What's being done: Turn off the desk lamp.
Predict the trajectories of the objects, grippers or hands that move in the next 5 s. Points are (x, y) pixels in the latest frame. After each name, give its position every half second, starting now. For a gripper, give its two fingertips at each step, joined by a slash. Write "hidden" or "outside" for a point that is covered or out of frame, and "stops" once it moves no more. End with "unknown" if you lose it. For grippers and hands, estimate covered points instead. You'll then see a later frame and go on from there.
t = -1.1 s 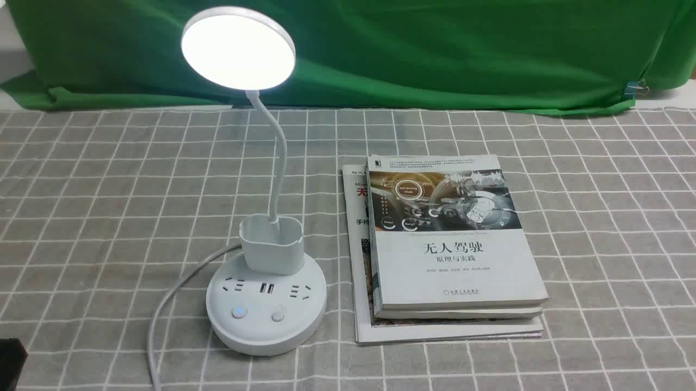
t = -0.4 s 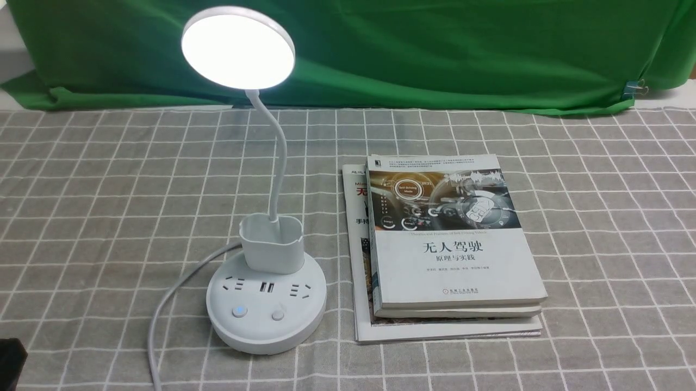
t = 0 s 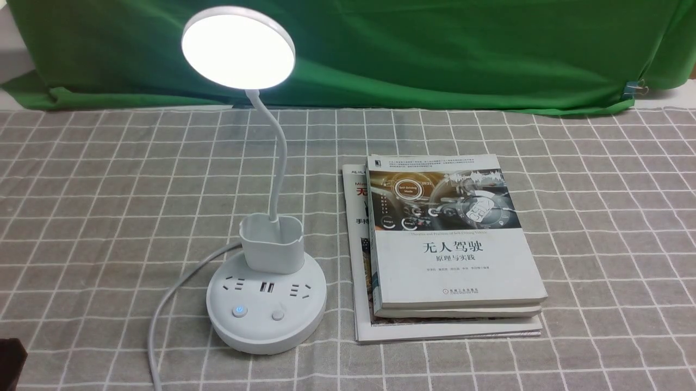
robot's left gripper: (3, 354)/(3, 354) (5, 346)/(5, 346) outside (52, 285)/(52, 284) (196, 308)/(196, 308) (282, 322)/(282, 322) (283, 318)/(283, 318) (284, 320)/(284, 320) (284, 297)/(284, 297) (282, 313)/(282, 313) (280, 295)/(280, 295)

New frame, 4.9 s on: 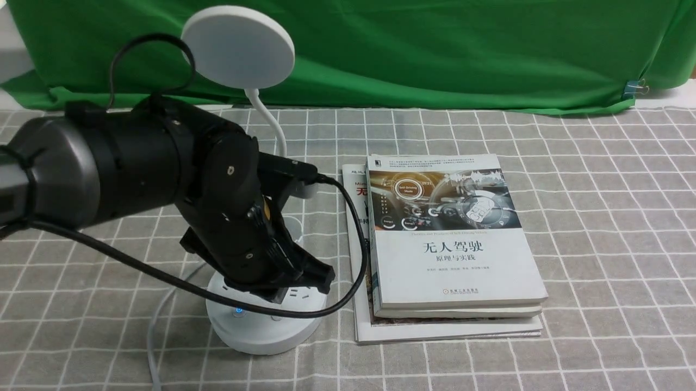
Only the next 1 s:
robot's left gripper: (280, 295)/(280, 295) (249, 310)/(249, 310) (177, 299)/(177, 299)

